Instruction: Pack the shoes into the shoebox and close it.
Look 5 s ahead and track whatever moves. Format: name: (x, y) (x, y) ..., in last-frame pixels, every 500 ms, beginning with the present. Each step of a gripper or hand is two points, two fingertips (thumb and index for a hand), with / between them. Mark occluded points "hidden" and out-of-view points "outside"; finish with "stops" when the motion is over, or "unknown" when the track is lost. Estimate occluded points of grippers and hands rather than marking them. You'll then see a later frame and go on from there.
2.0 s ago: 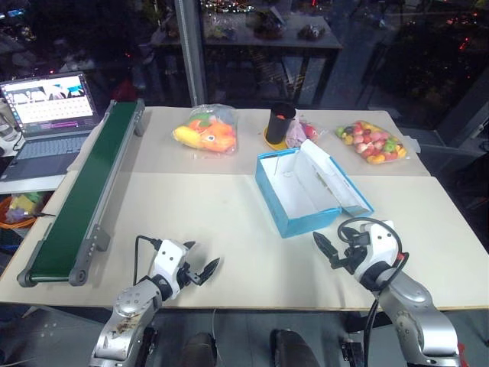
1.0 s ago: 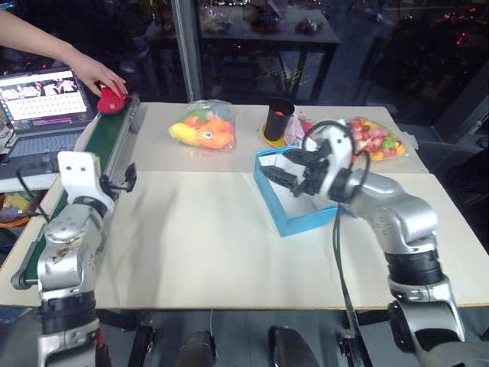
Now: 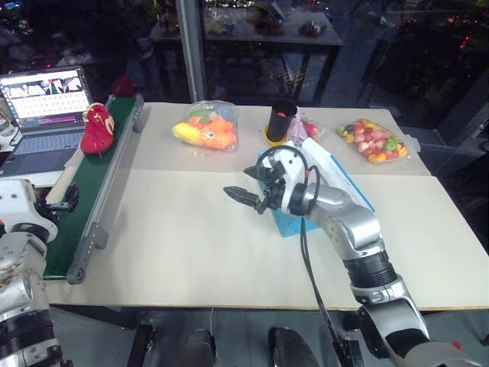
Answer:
red shoe with yellow laces: (97, 131) (84, 154) (69, 182) (62, 201) (123, 145) (205, 129) (244, 110) (250, 101) (270, 100) (290, 100) (306, 151)
left gripper: (32, 187)/(75, 184) (22, 178)/(65, 174) (24, 196)/(67, 193) (55, 206)/(69, 203) (112, 161)/(124, 158) (192, 141)/(202, 144) (228, 121)/(238, 125) (232, 110)/(243, 113) (253, 108)/(263, 111) (220, 93)/(250, 105) (204, 123)/(233, 140)
right gripper: (224, 189)/(244, 171) (221, 187)/(241, 170) (220, 187)/(241, 170) (221, 188)/(241, 170) (222, 171)/(243, 163) (239, 114)/(248, 122) (261, 89)/(266, 103) (285, 89)/(289, 104) (278, 96)/(282, 105) (298, 97)/(303, 103) (309, 144)/(316, 141)

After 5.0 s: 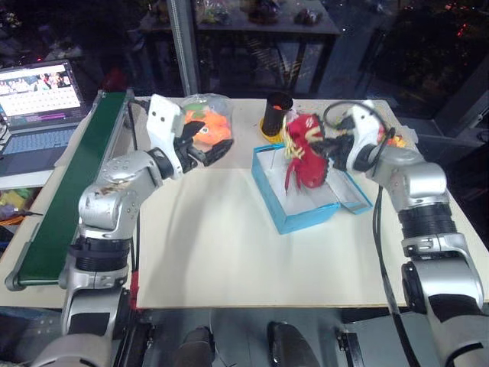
red shoe with yellow laces: (306, 151) (305, 182) stops
red shoe with yellow laces: hidden (2, 109) (91, 97) (104, 109) (97, 130) (86, 153) (82, 171) (93, 165) (154, 117) (234, 114) (229, 99)
blue shoebox with hinged lid: (308, 190) (311, 183) (315, 183) stops
left gripper: (204, 123)/(233, 140) (217, 141)/(244, 159) (211, 142)/(239, 160) (127, 158)/(164, 163) (76, 177)/(116, 176) (64, 185)/(105, 183) (60, 189)/(99, 190) (74, 180)/(109, 180) (134, 133)/(167, 135) (209, 127)/(240, 136) (202, 114)/(234, 123)
right gripper: (309, 144)/(316, 141) (305, 175)/(309, 167) (283, 171)/(297, 160) (241, 169)/(259, 152) (213, 185)/(228, 164) (213, 196)/(228, 174) (219, 198)/(235, 176) (220, 189)/(236, 169) (223, 144)/(241, 140) (249, 98)/(256, 113) (273, 100)/(280, 120)
human hand on the left: outside outside (93, 90)/(106, 71) outside (6, 155)/(18, 161) (7, 158)/(32, 156) (14, 154)/(43, 153) (14, 150)/(46, 149) (4, 139)/(35, 137) (10, 134)/(23, 131) (4, 145)/(25, 142)

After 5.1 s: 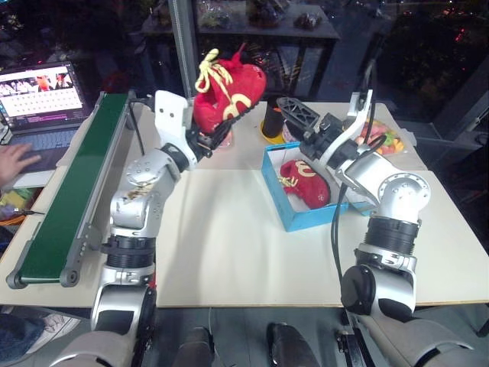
red shoe with yellow laces: (305, 183) (305, 183) (305, 183) (305, 183) (305, 183) (303, 185) (296, 189) (298, 191) (293, 188) (304, 189) (293, 187)
red shoe with yellow laces: (228, 96) (250, 97) (265, 95) (311, 98) (314, 168) (315, 182) (300, 202) (301, 205) (290, 202) (302, 204) (291, 202)
blue shoebox with hinged lid: (316, 183) (316, 183) (316, 183) (316, 183) (317, 183) (318, 185) (314, 194) (316, 197) (306, 193) (319, 195) (308, 193)
left gripper: (201, 112)/(233, 120) (223, 114)/(254, 122) (236, 112)/(268, 122) (180, 117)/(212, 124) (186, 125)/(219, 132) (182, 127)/(215, 133) (173, 126)/(207, 132) (168, 134)/(202, 142) (202, 151)/(230, 169) (244, 161)/(258, 191) (250, 158)/(261, 190)
right gripper: (277, 100)/(285, 121) (278, 96)/(285, 111) (285, 88)/(291, 97) (325, 88)/(333, 85) (319, 154)/(327, 149) (315, 170)/(323, 164) (294, 198)/(298, 191) (299, 205)/(298, 195) (273, 179)/(287, 164) (328, 199)/(339, 197) (335, 242)/(346, 243)
human hand on the left: (2, 147)/(25, 144) (1, 158)/(22, 156) (1, 159)/(23, 159) (1, 161)/(22, 159) (1, 158)/(23, 156) (2, 157)/(25, 157) (5, 159)/(28, 158) (12, 156)/(33, 155) (2, 168)/(19, 161) (12, 152)/(34, 150) (2, 170)/(19, 161)

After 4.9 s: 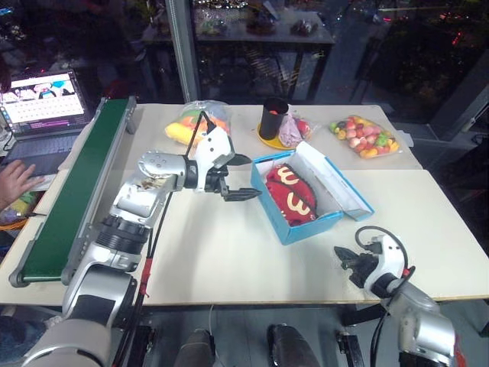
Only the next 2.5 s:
blue shoebox with hinged lid: (308, 193) (308, 193) (307, 192) (292, 196) (287, 200) (284, 202)
left gripper: (251, 161)/(262, 192) (244, 150)/(258, 181) (247, 147)/(261, 178) (248, 151)/(263, 181) (236, 164)/(254, 191) (228, 173)/(248, 197)
right gripper: (334, 247)/(343, 249) (341, 222)/(355, 216) (330, 222)/(353, 195) (301, 221)/(330, 178) (280, 208)/(302, 187) (271, 199)/(286, 191)

